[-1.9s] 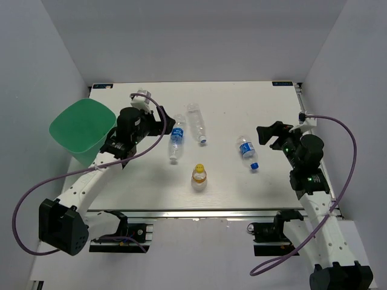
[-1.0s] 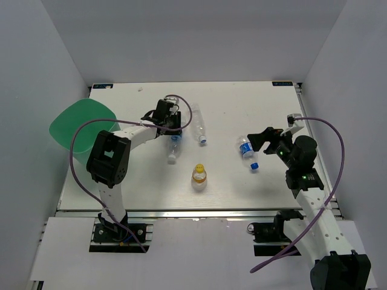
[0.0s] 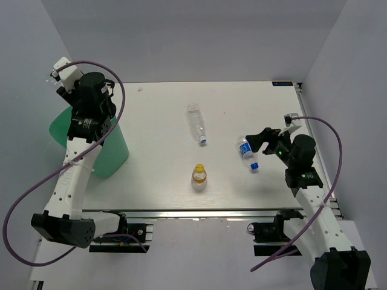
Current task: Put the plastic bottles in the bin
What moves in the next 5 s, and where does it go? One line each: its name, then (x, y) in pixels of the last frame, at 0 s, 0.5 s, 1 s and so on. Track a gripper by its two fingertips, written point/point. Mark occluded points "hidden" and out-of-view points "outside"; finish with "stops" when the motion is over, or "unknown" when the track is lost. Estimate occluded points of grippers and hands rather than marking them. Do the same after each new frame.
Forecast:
blue-label bottle with white cap: (75, 86) (68, 128) hidden (96, 135) (96, 135) (96, 135) (96, 135) (96, 135) hidden (96, 135) hidden
robot's left gripper: (70, 95)/(79, 87) (56, 112)/(71, 93) (149, 88)/(172, 85) (199, 152)/(218, 160) (196, 154)/(216, 161) (191, 162)/(208, 167) (196, 163)/(204, 166) (162, 109)/(171, 107) (57, 103)/(63, 94) (63, 101)/(81, 83) (137, 78)/(157, 71)
robot's right gripper: (247, 136)/(262, 134) (246, 137)/(261, 136) (243, 139)/(257, 138) (244, 140)/(259, 141) (244, 140)/(259, 141) (245, 140)/(260, 141) (245, 140)/(260, 141) (245, 140)/(260, 140) (244, 141)/(259, 142) (222, 147)/(238, 141) (199, 136)/(214, 130)

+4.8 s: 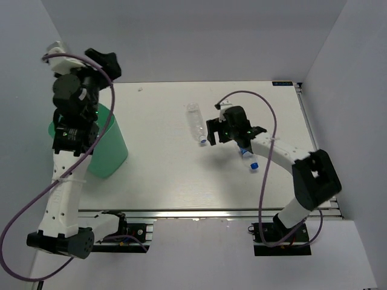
clear unlabeled bottle: (197, 123) (196, 123) (193, 125) (190, 130) (182, 119) (144, 106) (83, 99) hidden (98, 129) stops
blue-label bottle with blue cap: (247, 152) (247, 152) (247, 152) hidden hidden hidden (247, 152) (247, 152) (237, 148) (227, 147) (223, 145)
robot's left gripper: (94, 66)/(115, 54) (154, 112)/(172, 108) (162, 117)/(178, 111) (176, 124)/(191, 118) (180, 119)/(189, 116) (120, 80)/(131, 72) (54, 113)/(67, 93) (66, 101)/(81, 81) (163, 97)/(181, 92) (209, 131)/(225, 131) (221, 135)/(233, 134)
robot's right gripper: (208, 138)/(223, 132) (196, 138)/(209, 134) (197, 145)/(204, 142) (189, 145)/(194, 141) (188, 148)/(199, 140) (216, 136)/(233, 135) (247, 137)/(265, 142) (242, 149)/(259, 152) (234, 150)/(246, 151) (219, 149)/(227, 145) (218, 152)/(225, 147)

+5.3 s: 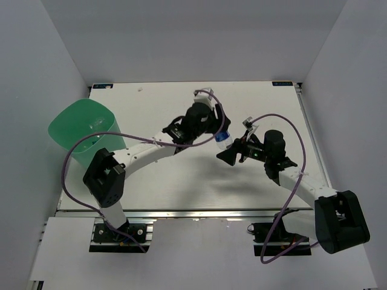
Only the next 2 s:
blue-label bottle with blue cap: (222, 135) (99, 80) (85, 133) (83, 135) (82, 137)
robot's left gripper: (215, 121)/(228, 120) (68, 76)/(81, 61) (41, 107)/(55, 87) (100, 76)/(120, 62) (156, 118)/(176, 115)
robot's right gripper: (217, 154)/(226, 147) (217, 152)/(226, 145) (220, 148)/(232, 143) (228, 143)/(243, 140) (242, 134)/(260, 135)

